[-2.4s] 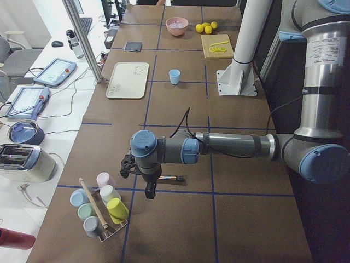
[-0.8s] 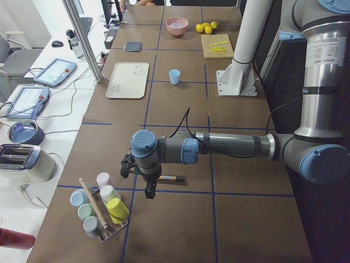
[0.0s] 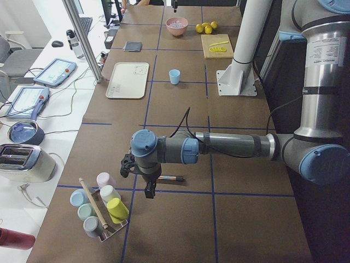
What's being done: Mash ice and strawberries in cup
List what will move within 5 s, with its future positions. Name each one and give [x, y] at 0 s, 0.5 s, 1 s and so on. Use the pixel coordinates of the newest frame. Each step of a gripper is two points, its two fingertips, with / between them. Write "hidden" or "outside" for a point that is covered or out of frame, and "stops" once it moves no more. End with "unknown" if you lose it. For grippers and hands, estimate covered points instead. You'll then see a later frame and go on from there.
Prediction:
robot's right gripper: [174, 13]/[173, 9] [176, 19]/[174, 16] [176, 21]/[174, 17] [176, 22]/[174, 19] [176, 23]/[174, 20] [178, 23]/[176, 20] [178, 25]/[176, 22] stops

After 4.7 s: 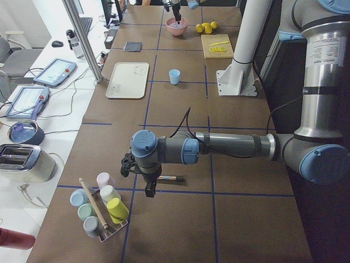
clear ice cube: [179, 25] [179, 19] [178, 13] [175, 18] [171, 26] [172, 41] [173, 56] [173, 68] [173, 70] [173, 72] [172, 73]
robot's right gripper: [178, 26]/[176, 23] [178, 24]/[177, 23] [178, 16]/[177, 14] [174, 13]/[173, 12] [171, 27]/[170, 26] [173, 50]/[173, 48] [173, 64]/[174, 63] [173, 69]/[173, 67] [173, 71]/[174, 69] [172, 74]/[172, 72] [172, 74]/[172, 72]

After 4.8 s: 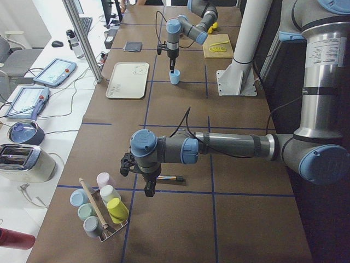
robot's right gripper: [172, 74]/[172, 72] [172, 75]/[172, 71] [171, 75]/[173, 67] [171, 74]/[172, 67] [168, 61]/[169, 54] [171, 38]/[171, 32] [175, 24]/[173, 19] [179, 19]/[176, 14] [180, 21]/[176, 15] [180, 24]/[177, 19] [181, 26]/[178, 22]

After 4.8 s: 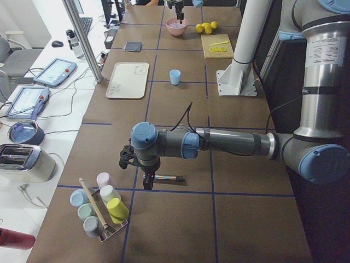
clear ice cube: [182, 26] [182, 26] [182, 26] [182, 26] [182, 26] [180, 30] [178, 35] [176, 40] [175, 50] [174, 62] [173, 70]
robot's right gripper: [180, 25]/[178, 21] [181, 27]/[179, 24] [182, 28]/[179, 25] [182, 28]/[180, 25] [181, 28]/[181, 27] [180, 22]/[179, 21] [174, 18]/[173, 17] [173, 35]/[173, 34] [176, 57]/[176, 55] [172, 69]/[172, 67] [173, 72]/[174, 70]

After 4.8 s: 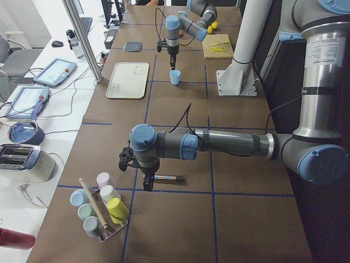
robot's right gripper: [173, 71]/[173, 69] [174, 73]/[174, 71] [174, 73]/[174, 71] [173, 73]/[174, 70] [173, 73]/[174, 70] [173, 74]/[174, 67] [171, 70]/[173, 62] [169, 44]/[170, 38] [173, 23]/[173, 18] [175, 19]/[174, 15] [175, 23]/[175, 19]

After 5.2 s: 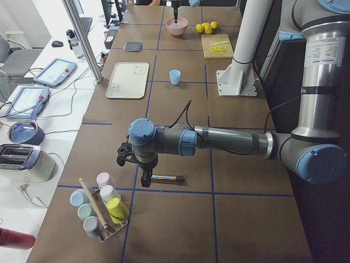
clear ice cube: [174, 26] [174, 26] [174, 26] [174, 26] [174, 26] [174, 26] [174, 25] [174, 24] [172, 21] [168, 21] [169, 37]
robot's right gripper: [175, 25]/[175, 20] [174, 26]/[173, 21] [174, 27]/[173, 22] [174, 28]/[173, 23] [174, 28]/[173, 25] [174, 28]/[173, 25] [174, 28]/[173, 25] [173, 26]/[173, 25] [172, 22]/[172, 21] [166, 21]/[166, 20] [169, 42]/[169, 41]

